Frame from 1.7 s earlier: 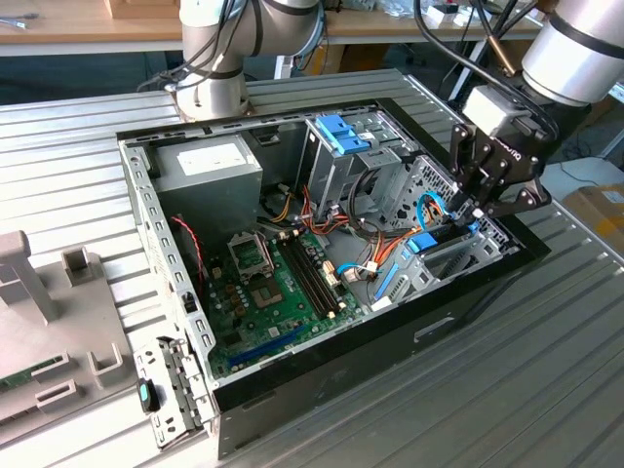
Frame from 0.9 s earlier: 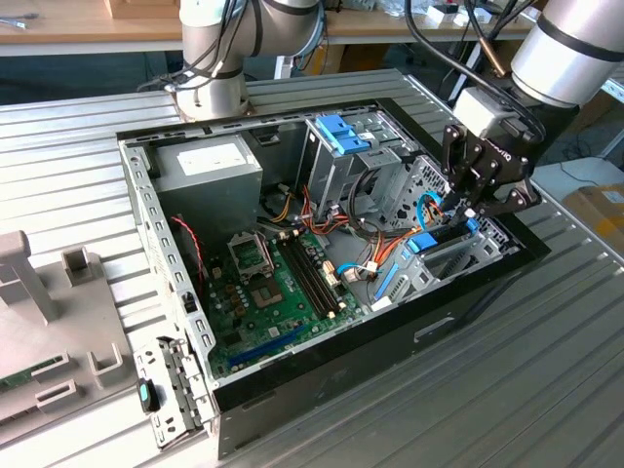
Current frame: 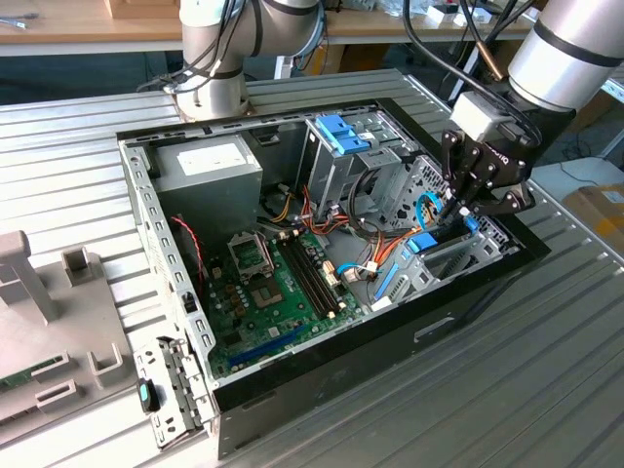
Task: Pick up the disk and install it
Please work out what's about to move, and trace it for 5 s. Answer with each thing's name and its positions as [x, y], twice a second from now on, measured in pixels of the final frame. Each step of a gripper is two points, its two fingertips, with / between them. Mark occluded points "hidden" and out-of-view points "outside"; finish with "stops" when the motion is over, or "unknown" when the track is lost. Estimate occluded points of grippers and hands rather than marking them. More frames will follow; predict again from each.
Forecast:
gripper: [451, 215]/[454, 219] [451, 215]/[453, 219] [451, 214]/[454, 217] [456, 202]/[459, 205] [463, 202]/[466, 205] [464, 204]/[464, 204] [464, 204]/[464, 204] [462, 202]/[466, 206] [464, 206]/[468, 210] [461, 206]/[465, 210] [458, 208]/[462, 212]

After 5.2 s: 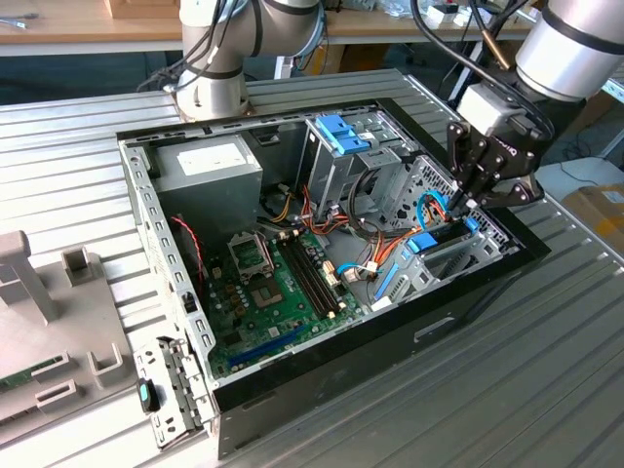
gripper: [457, 207]/[460, 211] [458, 202]/[462, 206] [460, 210]/[464, 214] [454, 203]/[458, 207] [453, 202]/[458, 208] [452, 200]/[460, 210] [451, 198]/[462, 212] [455, 196]/[466, 210] [458, 195]/[469, 208] [461, 195]/[473, 209] [457, 201]/[469, 215]

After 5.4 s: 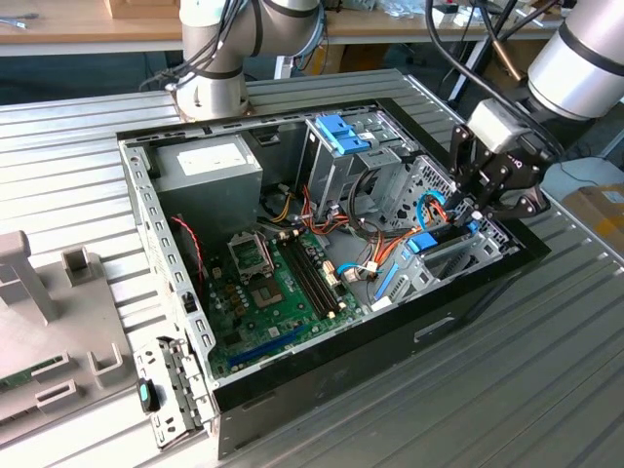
gripper: [454, 206]/[465, 220] [453, 207]/[464, 221] [457, 212]/[460, 217] [460, 208]/[463, 212] [455, 199]/[458, 203] [452, 203]/[455, 208] [454, 208]/[457, 212] [454, 214]/[457, 218] stops

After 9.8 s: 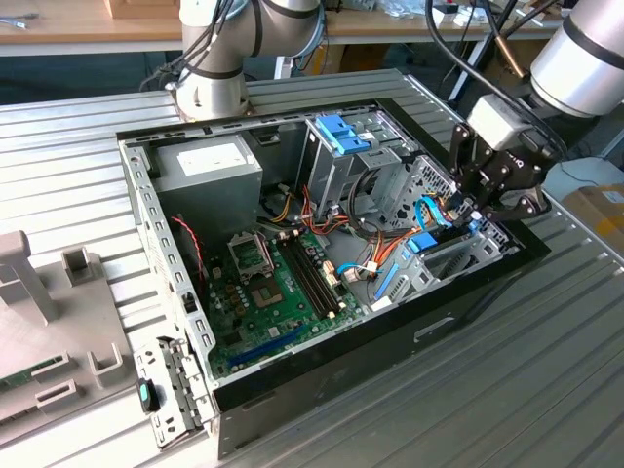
gripper: [454, 209]/[465, 221] [448, 205]/[457, 219] [444, 208]/[454, 221] [441, 210]/[450, 223] [440, 212]/[450, 225] [442, 208]/[452, 221] [452, 203]/[463, 216] [451, 201]/[462, 213] [452, 202]/[461, 212] [457, 207]/[457, 207] [462, 201]/[463, 202]

